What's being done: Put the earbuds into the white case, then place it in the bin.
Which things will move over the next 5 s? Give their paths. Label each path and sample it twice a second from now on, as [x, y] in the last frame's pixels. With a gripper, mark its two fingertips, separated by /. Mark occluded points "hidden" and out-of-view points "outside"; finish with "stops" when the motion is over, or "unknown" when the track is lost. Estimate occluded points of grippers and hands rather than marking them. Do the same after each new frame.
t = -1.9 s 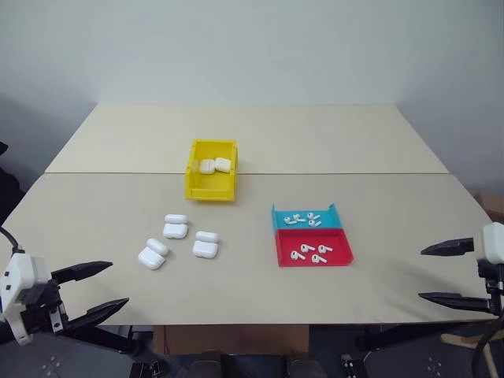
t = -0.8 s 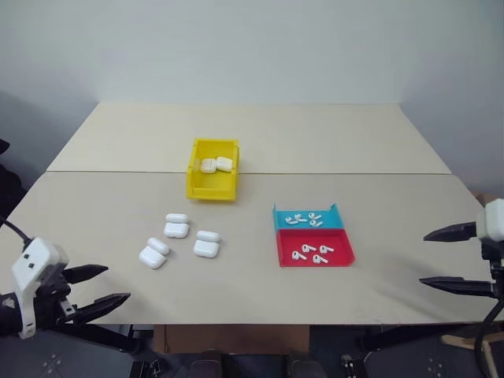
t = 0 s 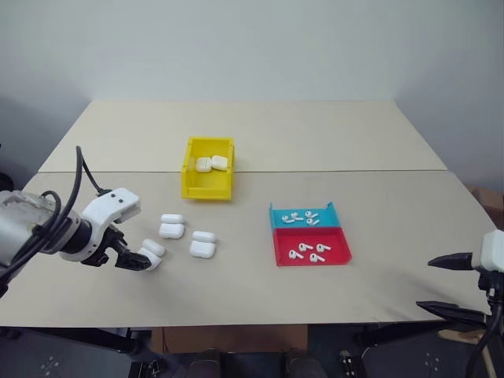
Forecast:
white earbud charging case: [154, 254] [154, 254] [154, 254] [154, 254] [154, 254] [160, 241] [167, 229] [187, 217] [204, 230] [220, 241] [223, 241]
left gripper: [128, 244]/[151, 265] [139, 239]/[158, 268] [141, 240]/[159, 269] [143, 241]/[160, 270] [145, 242]/[161, 271] [152, 232]/[168, 258] [160, 222]/[175, 244] [183, 211]/[202, 231] [200, 220]/[220, 245] [216, 228]/[235, 257] [219, 228]/[237, 257]
right gripper: [428, 264]/[416, 302] [425, 261]/[413, 299] [427, 263]/[413, 300] [429, 264]/[414, 300] [431, 265]/[414, 300] [429, 253]/[413, 289] [427, 240]/[413, 278] [413, 225]/[403, 264] [365, 229]/[361, 260] [324, 232]/[325, 257] [320, 237]/[321, 259]

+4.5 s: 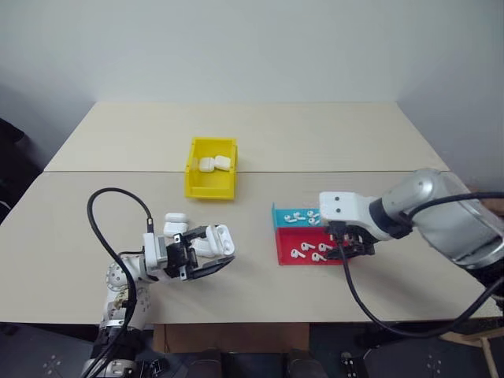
white earbud charging case: [220, 241] [223, 241] [226, 240] [228, 240] [229, 240] [230, 240] [231, 239] [231, 239] [235, 236] [251, 233] [264, 231]
white earbud: [318, 259] [318, 258] [317, 257] [317, 257] [317, 257] [317, 257] [317, 257] [316, 248] [311, 210] [294, 186] [282, 186]
left gripper: [216, 228]/[235, 257] [219, 228]/[237, 257] [222, 228]/[240, 257] [224, 228]/[242, 258] [225, 228]/[243, 257] [226, 228]/[244, 256] [226, 228]/[244, 256] [227, 228]/[244, 256] [229, 224]/[249, 255] [247, 220]/[263, 255] [260, 216]/[275, 254]
right gripper: [324, 232]/[325, 257] [320, 237]/[321, 259] [316, 243]/[317, 262] [313, 247]/[314, 264] [313, 249]/[314, 262] [313, 252]/[314, 261] [313, 253]/[314, 260] [314, 244]/[314, 252] [313, 204]/[310, 215] [295, 179]/[290, 193] [283, 177]/[277, 194]

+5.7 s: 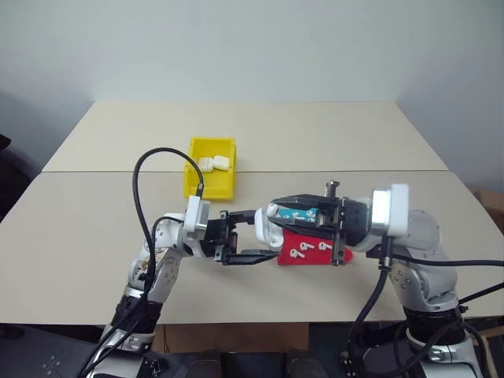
white earbud charging case: [269, 229] [269, 231] [269, 231] [252, 239] [226, 253] [226, 257] stops
white earbud: [272, 210] [273, 214] [274, 219] [257, 230] [231, 244] stops
left gripper: [264, 214]/[280, 254] [264, 216]/[280, 255] [264, 216]/[280, 255] [248, 224]/[262, 262] [223, 237]/[236, 274] [223, 241]/[237, 276] [224, 244]/[240, 278] stops
right gripper: [272, 202]/[269, 218] [273, 202]/[269, 221] [274, 204]/[270, 225] [292, 191]/[287, 210] [312, 182]/[309, 196] [306, 198]/[307, 212] [308, 202]/[310, 215] [310, 203]/[312, 217] [308, 203]/[310, 217] [306, 204]/[308, 217] [304, 204]/[306, 217]

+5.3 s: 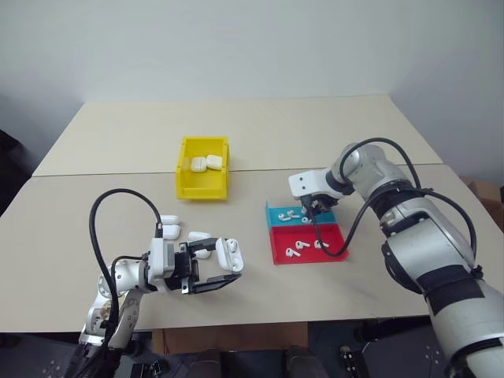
white earbud charging case: [229, 256] [231, 257] [231, 256] [231, 256] [232, 254] [235, 245] [242, 217] [255, 218] [261, 221] stops
white earbud: [232, 246] [234, 247] [234, 246] [234, 246] [235, 244] [238, 235] [245, 208] [260, 208] [266, 210] stops
white earbud: [307, 212] [306, 211] [306, 211] [306, 211] [306, 211] [303, 188] [329, 128] [315, 166] [293, 192] [278, 205] [271, 215]
left gripper: [225, 241]/[241, 275] [227, 242]/[242, 275] [227, 242]/[243, 275] [227, 241]/[243, 275] [227, 240]/[244, 273] [229, 231]/[247, 264] [237, 208]/[258, 237] [249, 206]/[269, 241] [256, 206]/[275, 246] stops
right gripper: [303, 205]/[306, 217] [304, 207]/[306, 215] [304, 208]/[306, 215] [304, 208]/[306, 215] [304, 208]/[306, 215] [302, 183]/[302, 192] [332, 123]/[324, 134] [316, 159]/[309, 175] [292, 184]/[287, 200] [277, 196]/[273, 211] [270, 207]/[266, 222]

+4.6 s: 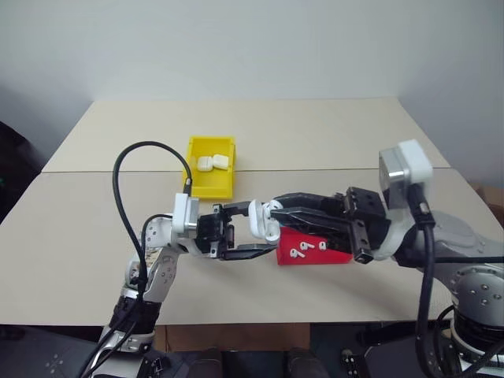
white earbud charging case: [264, 221] [264, 221] [265, 220] [265, 221] [265, 220] [263, 221] [266, 217] [276, 213] [279, 211] [283, 211] [283, 213]
white earbud: [268, 210] [268, 209] [269, 208] [270, 209] [269, 209] [268, 211] [271, 207] [280, 204] [283, 202] [288, 202] [287, 203]
white earbud: [275, 207] [271, 216] [269, 221] [270, 221] [271, 227] [269, 228] [272, 224] [282, 220] [285, 217] stops
left gripper: [258, 206]/[277, 246] [259, 205]/[277, 245] [259, 205]/[278, 244] [260, 206]/[278, 246] [260, 206]/[277, 245] [258, 207]/[276, 245] [262, 203]/[278, 239] [272, 199]/[285, 236] [275, 196]/[287, 232] stops
right gripper: [274, 198]/[270, 213] [270, 209]/[266, 223] [267, 213]/[264, 227] [269, 213]/[265, 227] [269, 214]/[265, 237] [280, 212]/[276, 235] [300, 158]/[299, 161] [252, 161]/[251, 165] [259, 184]/[259, 188] [251, 194]/[252, 198] [266, 193]/[267, 197]

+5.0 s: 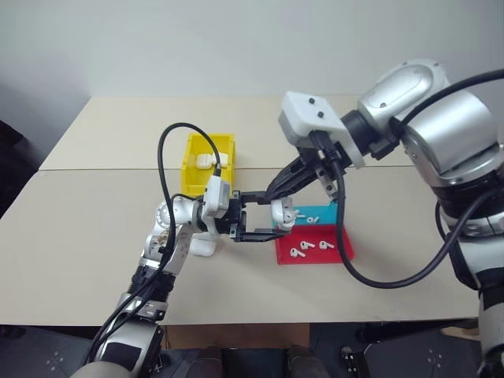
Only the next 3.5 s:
white earbud charging case: [283, 213] [282, 211] [267, 201] [229, 124] [221, 150] [213, 177] stops
left gripper: [277, 196]/[290, 232] [280, 195]/[288, 229] [263, 187]/[276, 220] [218, 120]/[243, 135] [211, 133]/[236, 143] [209, 135]/[240, 138] [206, 206]/[223, 232] [197, 223]/[212, 254]
right gripper: [266, 193]/[267, 197] [276, 191]/[277, 195] [306, 161]/[305, 165] [332, 185]/[332, 188] [337, 187]/[337, 191] [343, 206]/[343, 209] [365, 230]/[365, 232] [383, 245]/[383, 247]

